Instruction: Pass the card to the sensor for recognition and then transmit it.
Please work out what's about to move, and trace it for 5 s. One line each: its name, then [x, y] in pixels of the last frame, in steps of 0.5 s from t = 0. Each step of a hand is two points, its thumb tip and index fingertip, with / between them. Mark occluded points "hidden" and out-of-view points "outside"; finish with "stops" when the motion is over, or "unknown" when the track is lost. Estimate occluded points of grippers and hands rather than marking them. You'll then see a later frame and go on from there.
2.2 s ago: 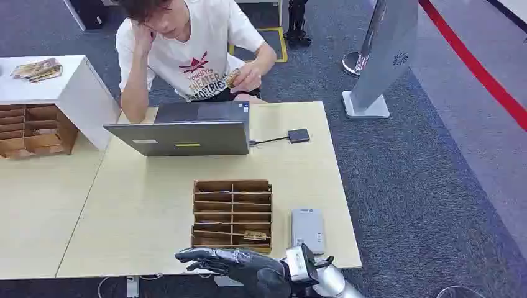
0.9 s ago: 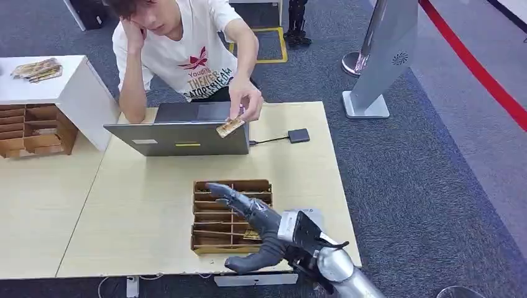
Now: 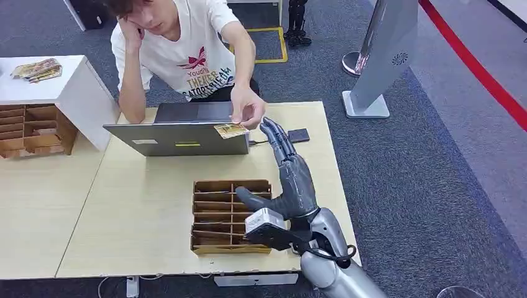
yellow printed card: [231, 130] [241, 151] [238, 156] [239, 157] [243, 157] [248, 155] [274, 165] [302, 174] [311, 179] [316, 187] [322, 195]
robot hand: [238, 191]/[262, 125] [242, 179]/[250, 128] [242, 171]/[241, 138] [243, 165]/[242, 144] [245, 160]/[249, 148] [249, 158]/[250, 147] [281, 171]/[273, 159] [309, 179]/[302, 169] [316, 184]/[310, 173] [320, 192]/[314, 182] [324, 200]/[318, 190]
human hand on the left: [142, 31]/[128, 14] [141, 31]/[127, 14] [140, 31]/[126, 14] [141, 32]/[128, 14] [143, 32]/[131, 15] [156, 37]/[148, 21] stops
human hand on the right: [236, 121]/[243, 126] [245, 138]/[254, 139] [244, 142]/[254, 144] [251, 139]/[260, 142] [263, 132]/[270, 136] [271, 128]/[278, 128] [270, 132]/[278, 132] stops

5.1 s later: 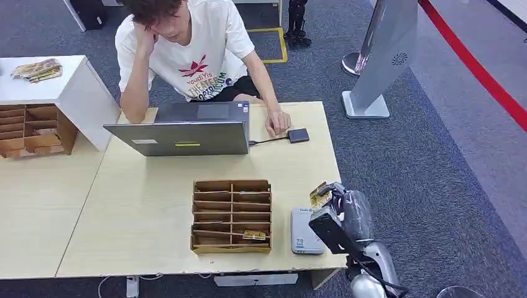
yellow printed card: [323, 197] [308, 209] [305, 212] [309, 209] [310, 211] [314, 203] [316, 200] [318, 197] [314, 206] [309, 216] [311, 218]
robot hand: [324, 202]/[319, 192] [311, 213]/[305, 204] [306, 216]/[299, 207] [306, 213]/[300, 206] [305, 215]/[296, 207] [310, 212]/[301, 207] [313, 209]/[303, 204] [315, 206]/[305, 201] [310, 215]/[300, 212] [306, 225]/[295, 223] [306, 227]/[297, 225]
human hand on the left: [157, 38]/[149, 22] [157, 38]/[148, 22] [156, 38]/[148, 22] [156, 38]/[148, 22] [156, 38]/[148, 22] [156, 38]/[148, 22] [157, 38]/[149, 22] [157, 38]/[149, 22] [162, 37]/[156, 20] [177, 39]/[177, 26] [204, 66]/[207, 71]

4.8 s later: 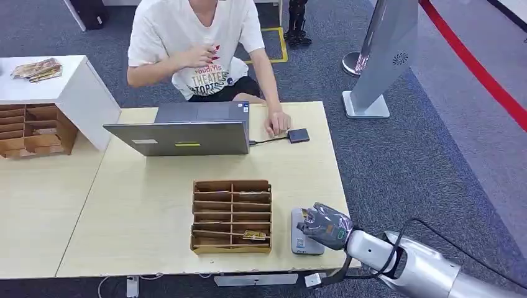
yellow printed card: [311, 218] [310, 218] [303, 221] [299, 224] [298, 225] [299, 223] [301, 221] stops
robot hand: [307, 226]/[297, 225] [306, 227]/[296, 225] [300, 231]/[289, 230] [296, 233]/[285, 232] [295, 234]/[284, 233] [296, 232]/[285, 230] [297, 230]/[287, 229] stops
human hand on the left: [211, 46]/[218, 50] [194, 95]/[190, 102] [197, 91]/[195, 100] [189, 82]/[186, 94] [188, 83]/[184, 97] [180, 77]/[184, 87] [218, 81]/[223, 92] [235, 83]/[233, 95] [239, 86]/[239, 95] [250, 80]/[247, 90] [245, 78]/[246, 89]

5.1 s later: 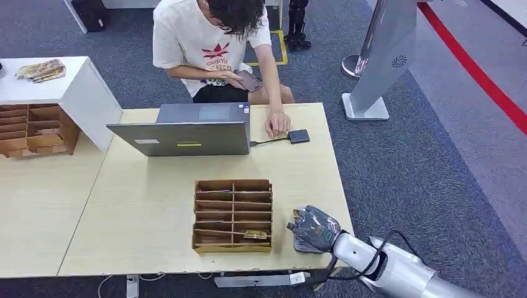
yellow printed card: [301, 219] [301, 216] [301, 216] [301, 216] [302, 199] [308, 174] [315, 141] [310, 107] [299, 93] [289, 92] [280, 91]
robot hand: [297, 227]/[287, 226] [297, 224]/[287, 221] [297, 224]/[287, 221] [296, 224]/[286, 221] [298, 207]/[288, 204] [303, 184]/[293, 180] [309, 155]/[306, 149] [303, 118]/[308, 112] [290, 105]/[298, 89] [279, 110]/[288, 77] [267, 116]/[278, 64]
human hand on the left: [243, 78]/[245, 89] [236, 86]/[237, 92] [226, 82]/[230, 90] [217, 77]/[222, 88] [219, 74]/[217, 89] [217, 71]/[212, 86] [210, 69]/[208, 82] [210, 72]/[209, 85] [210, 75]/[209, 88] [205, 76]/[207, 88] [201, 77]/[204, 87]
human hand on the right: [270, 135]/[276, 134] [270, 135]/[276, 134] [270, 135]/[276, 134] [270, 134]/[277, 134] [269, 134]/[276, 134] [270, 134]/[277, 135] [273, 131]/[280, 132] [271, 108]/[284, 116] [271, 92]/[285, 102] [274, 88]/[286, 94] [278, 85]/[287, 86]

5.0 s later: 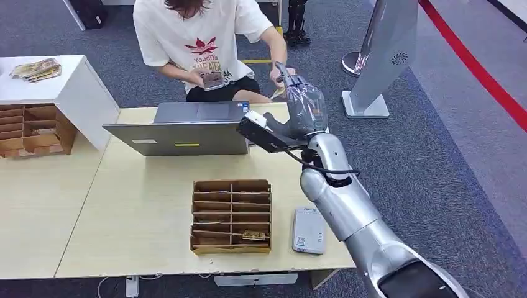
yellow printed card: [280, 91] [280, 100] [279, 106] stops
robot hand: [267, 116]/[278, 64] [255, 142]/[269, 85] [246, 167]/[260, 113] [251, 188]/[249, 172] [252, 194]/[248, 186] [253, 198]/[249, 189] [250, 200]/[245, 181] stops
human hand on the left: [201, 77]/[204, 87] [212, 73]/[211, 87] [222, 69]/[217, 86] [228, 68]/[224, 82] [225, 67]/[225, 81] [221, 66]/[225, 80] [221, 67]/[226, 80] [224, 71]/[227, 83] [230, 77]/[229, 90] [233, 83]/[231, 96] [229, 87]/[230, 97]
human hand on the right: [278, 85]/[287, 86] [273, 89]/[281, 92] [265, 89]/[271, 95] [241, 69]/[249, 80] [236, 65]/[245, 77] [236, 65]/[245, 77] [237, 63]/[245, 75] [240, 67]/[246, 77] [240, 73]/[247, 82] [239, 78]/[248, 87] [242, 78]/[248, 87]

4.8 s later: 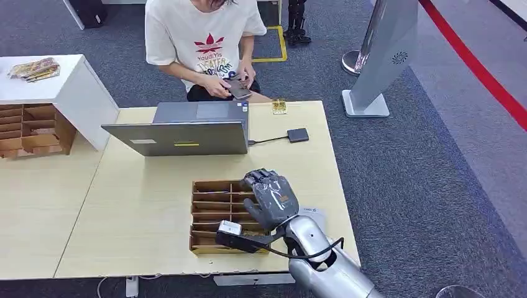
brownish printed card: [251, 194] [251, 194] [252, 195] [253, 194] [254, 188] [264, 170] [272, 165] [250, 145] [230, 105] [224, 106] [220, 108]
robot hand: [246, 201]/[244, 183] [248, 199]/[243, 185] [249, 199]/[244, 188] [249, 198]/[246, 190] [251, 191]/[249, 184] [265, 172]/[264, 165] [276, 168]/[274, 161] [252, 146]/[251, 137] [226, 105]/[224, 94] [217, 109]/[213, 99] [213, 114]/[208, 102]
human hand on the left: [230, 86]/[231, 96] [229, 90]/[229, 98] [237, 89]/[232, 99] [235, 88]/[233, 99] [234, 86]/[235, 99] [236, 87]/[235, 100] [236, 86]/[235, 100] [231, 95]/[226, 101] [196, 77]/[195, 86] [146, 105]/[139, 109] [127, 116]/[117, 118]
human hand on the right: [241, 77]/[248, 87] [242, 79]/[247, 87] [241, 80]/[247, 87] [240, 80]/[246, 87] [238, 79]/[246, 87] [239, 81]/[247, 88] [240, 81]/[248, 89] [240, 82]/[249, 89] [247, 78]/[255, 84] [237, 84]/[243, 93] [230, 95]/[237, 104]

